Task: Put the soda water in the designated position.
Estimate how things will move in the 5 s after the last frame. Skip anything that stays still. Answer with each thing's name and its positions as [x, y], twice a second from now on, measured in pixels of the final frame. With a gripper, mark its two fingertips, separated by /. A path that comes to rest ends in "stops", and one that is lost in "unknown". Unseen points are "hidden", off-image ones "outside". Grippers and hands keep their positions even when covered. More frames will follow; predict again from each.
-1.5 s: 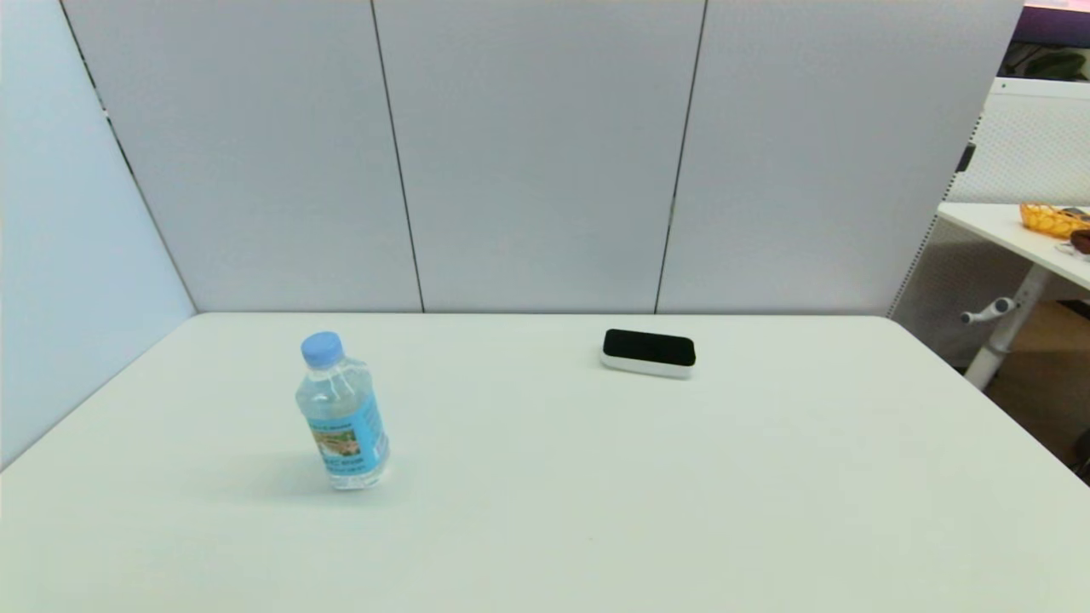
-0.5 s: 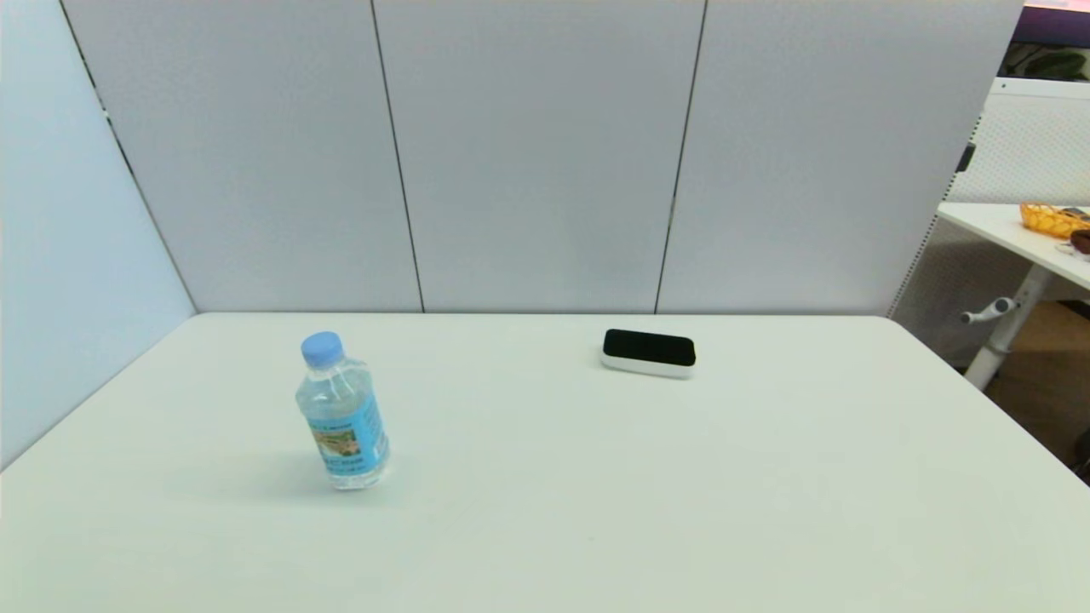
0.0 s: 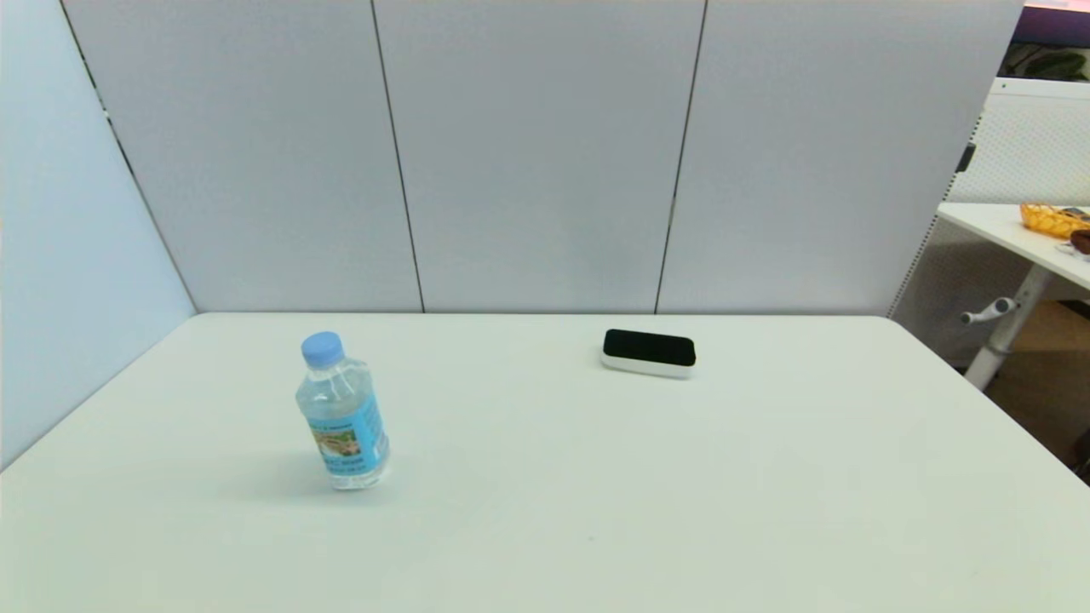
robot's left gripper: outside outside outside/[124, 491] [94, 419]/[226, 453] [235, 378]/[351, 404] [263, 393]/[376, 409] [256, 397]/[368, 410] [283, 401]/[388, 415] [297, 389]/[397, 399] [299, 387]/[396, 396] [318, 386]/[412, 395]

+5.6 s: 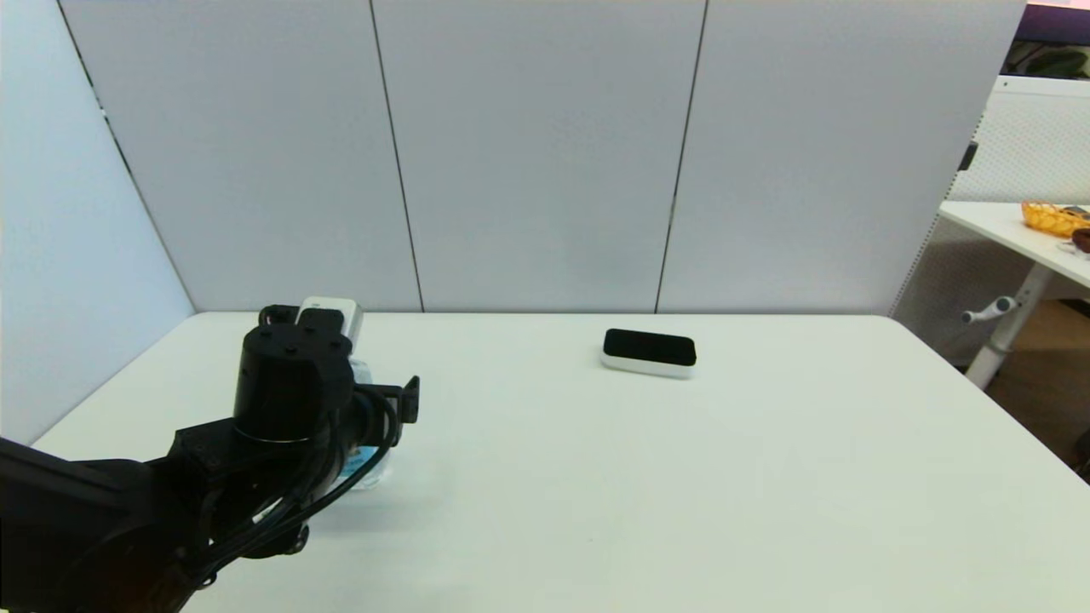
clear bottle with blue cap and label: [342, 414] [343, 413] [349, 409] [349, 409] [349, 382] [351, 367] [393, 340] [439, 329] [495, 318] hidden hidden
robot's left gripper: [328, 374]/[420, 382] [319, 368]/[411, 375] [333, 366]/[392, 370] [335, 367]/[389, 371] [332, 339]/[388, 344] [331, 327]/[388, 332] [377, 296]/[433, 302] [420, 284]/[473, 291] [487, 279]/[536, 288] [532, 276]/[578, 285] [542, 284]/[584, 292]

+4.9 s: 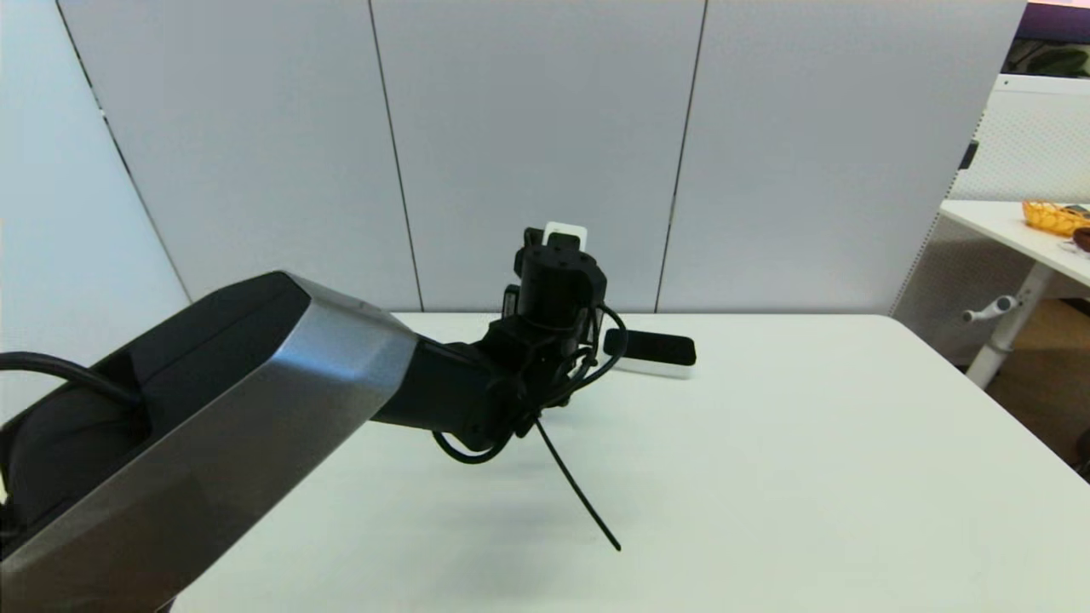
robot's left gripper: [544, 279]/[587, 288] [535, 288]/[576, 296] [528, 292]/[568, 300] [522, 293]/[561, 301] [520, 293]/[560, 300] [524, 305]/[556, 311] [520, 304]/[553, 310] [508, 298]/[562, 308] [498, 291]/[561, 301] [479, 298]/[548, 312] [460, 297]/[537, 314]

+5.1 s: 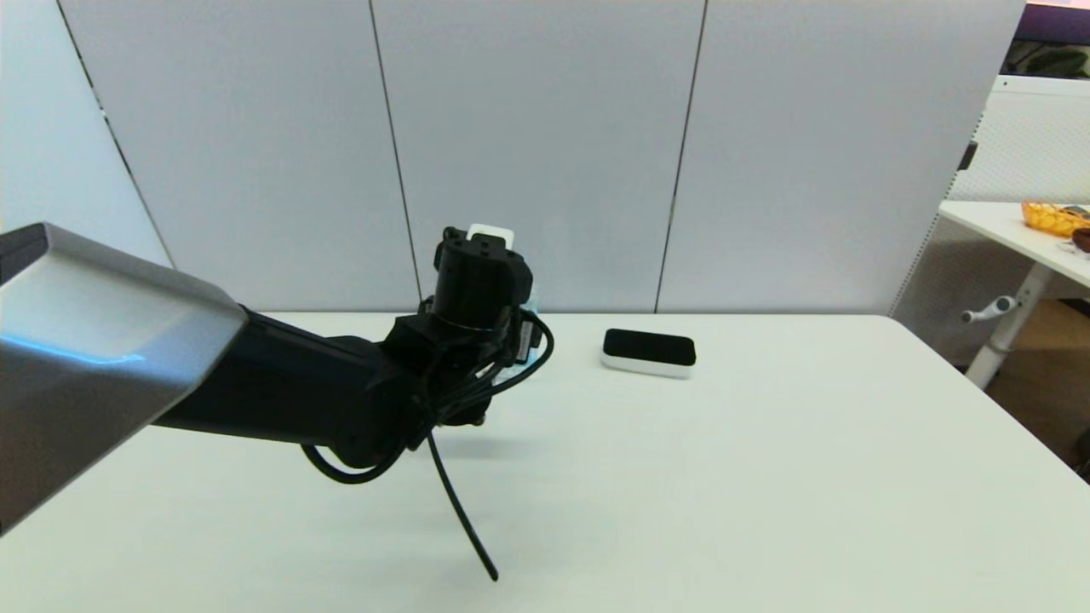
robot's left gripper: [457, 296]/[535, 313] [407, 296]/[491, 313] [301, 278]/[388, 293] [191, 276]/[295, 288] [104, 290]/[235, 303] outside/[135, 386] outside/[44, 590] outside outside outside outside

